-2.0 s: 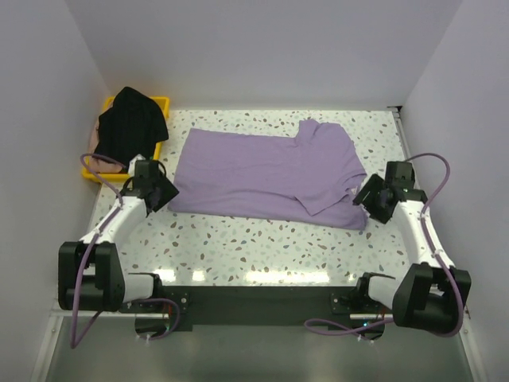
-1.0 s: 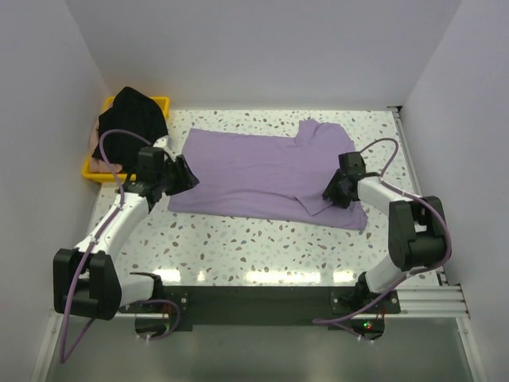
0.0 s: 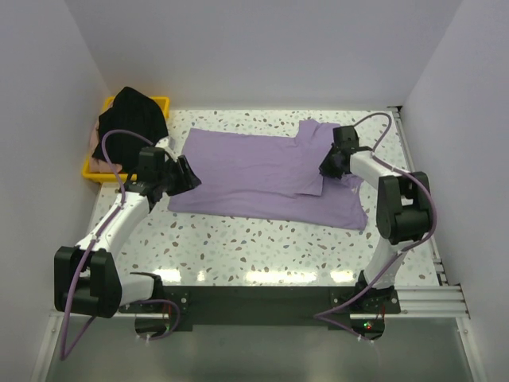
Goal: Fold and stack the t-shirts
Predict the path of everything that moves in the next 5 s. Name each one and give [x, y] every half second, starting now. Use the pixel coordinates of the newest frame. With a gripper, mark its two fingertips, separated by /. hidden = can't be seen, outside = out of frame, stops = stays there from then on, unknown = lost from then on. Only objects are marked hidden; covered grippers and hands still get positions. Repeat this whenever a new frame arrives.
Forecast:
purple t-shirt: [271, 175] [271, 175] [271, 175] [271, 175] [271, 175] [271, 175] [271, 177] [272, 188] [273, 195] stops
robot's left gripper: [188, 186]/[200, 182] [188, 188]/[200, 184] [188, 188]/[201, 184] [188, 188]/[201, 184] [188, 188]/[200, 184] [191, 183]/[200, 177] [180, 202]/[188, 194] [173, 222]/[181, 213] [172, 173]/[182, 164] [180, 147]/[191, 143] [182, 144]/[192, 141]
robot's right gripper: [322, 173]/[322, 173] [313, 166]/[325, 173] [313, 175]/[328, 184] [301, 173]/[315, 183] [294, 158]/[306, 169] [311, 172]/[326, 182] [321, 197]/[336, 208] [326, 208]/[341, 219] [325, 184]/[341, 194] [314, 148]/[330, 155] [313, 147]/[329, 153]

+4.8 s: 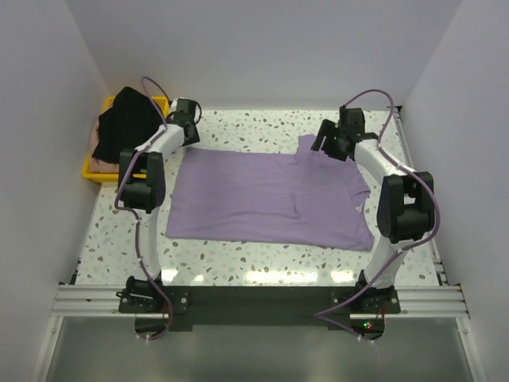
purple t-shirt: [273, 195] [273, 195] [273, 195] [273, 195] [273, 195] [273, 195] [273, 195] [272, 192] [271, 191] [269, 197] [269, 206]
robot's left gripper: [180, 143]/[191, 141] [184, 146]/[192, 144] [186, 147]/[193, 146] [190, 147]/[190, 147] [190, 147]/[190, 147] [190, 147]/[190, 147] [190, 147]/[190, 147] [187, 144]/[187, 144] [184, 141]/[184, 141] [179, 153]/[179, 153] [175, 172]/[175, 172]
robot's right gripper: [313, 148]/[329, 154] [317, 146]/[333, 152] [321, 145]/[337, 151] [332, 133]/[347, 140] [335, 135]/[347, 141] [335, 138]/[339, 140] [337, 143]/[337, 143] [351, 130]/[351, 130] [353, 136]/[353, 136] [356, 152]/[356, 152] [357, 179]/[357, 179]

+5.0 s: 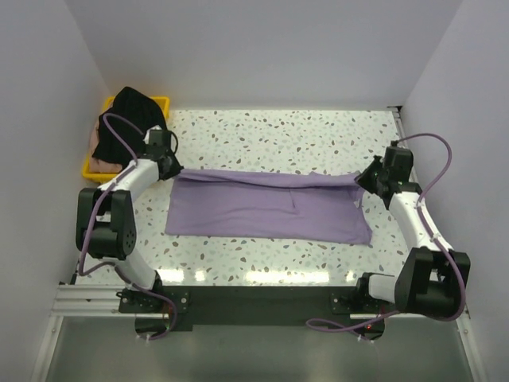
purple t-shirt: [269, 206] [269, 208] [269, 208] [269, 208] [269, 208] [269, 208] [269, 208] [270, 207] [270, 198] [279, 199] [289, 203]
robot's left gripper: [175, 172]/[175, 172] [174, 182]/[174, 182] [173, 186]/[173, 185] [169, 186]/[179, 179] [188, 183]/[198, 179] [186, 185]/[197, 183] [193, 198]/[202, 194] [208, 210]/[215, 207] [214, 212]/[219, 210] [252, 237]/[257, 235] [296, 247]/[301, 246]
robot's right gripper: [357, 179]/[357, 179] [361, 192]/[361, 192] [363, 201]/[363, 201] [356, 195]/[367, 204] [325, 181]/[338, 185] [313, 179]/[325, 182] [327, 190]/[340, 195] [336, 210]/[348, 219] [331, 183]/[344, 190] [314, 140]/[327, 145] [296, 130]/[312, 133]

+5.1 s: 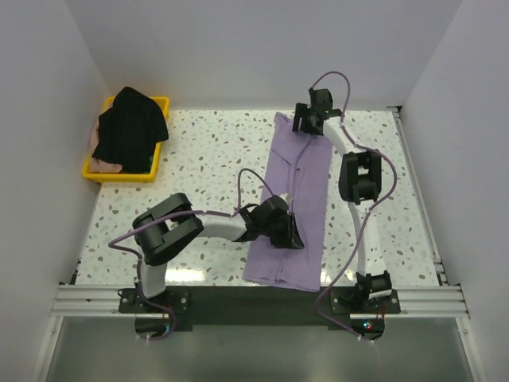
robot's left gripper: [297, 247]/[303, 246] [292, 235]/[303, 234] [250, 224]/[263, 223] [244, 228]/[257, 226] [241, 231]/[254, 230] stops
robot's right gripper: [294, 130]/[310, 132] [294, 122]/[315, 125] [307, 147]/[329, 154] [290, 174]/[310, 175] [288, 161]/[308, 161] [291, 163]/[308, 163] [291, 164]/[308, 163] [290, 168]/[307, 167] [293, 169]/[310, 167] [299, 169]/[316, 170] [302, 171]/[317, 175]

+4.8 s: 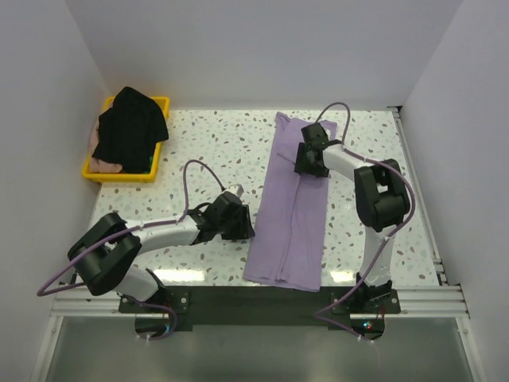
purple t-shirt: [293, 204] [292, 192] [292, 181] [293, 181] [293, 181] [293, 181] [293, 181] [293, 181] [293, 181] [293, 181] [290, 185]
robot's left gripper: [241, 234]/[254, 234] [244, 231]/[256, 231] [249, 216]/[261, 215] [246, 223]/[257, 222] [251, 239]/[260, 239] [257, 250]/[260, 250] [255, 253]/[256, 253] [249, 255]/[257, 256] [256, 252]/[263, 252] [258, 250]/[258, 250] [249, 257]/[249, 257]
robot's right gripper: [301, 172]/[317, 175] [299, 164]/[313, 167] [294, 146]/[311, 150] [300, 151]/[323, 157] [315, 207]/[335, 213] [319, 233]/[336, 241] [322, 248]/[335, 254] [323, 254]/[326, 256] [323, 255]/[323, 255] [322, 253]/[322, 253] [319, 256]/[319, 256]

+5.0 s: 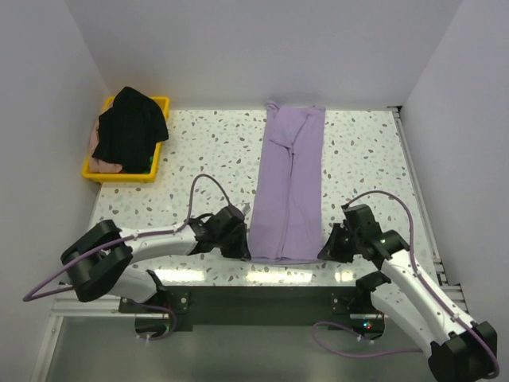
purple t-shirt: [289, 185] [289, 188] [289, 174] [290, 168] [290, 163] stops
robot's left gripper: [249, 257]/[249, 257] [251, 248]/[251, 248] [263, 203]/[263, 203] [264, 171]/[264, 171] [264, 162]/[264, 162] [260, 163]/[263, 162] [253, 160]/[263, 156] [262, 161]/[264, 161] [271, 161]/[272, 161] [267, 160]/[268, 159] [266, 161]/[267, 160]
robot's right gripper: [319, 256]/[319, 256] [320, 252]/[320, 252] [308, 204]/[309, 204] [311, 179]/[311, 179] [317, 169]/[317, 170] [319, 169]/[319, 169] [318, 156]/[323, 161] [313, 149]/[323, 156] [295, 155]/[305, 158] [302, 159]/[315, 162] [302, 159]/[318, 162]

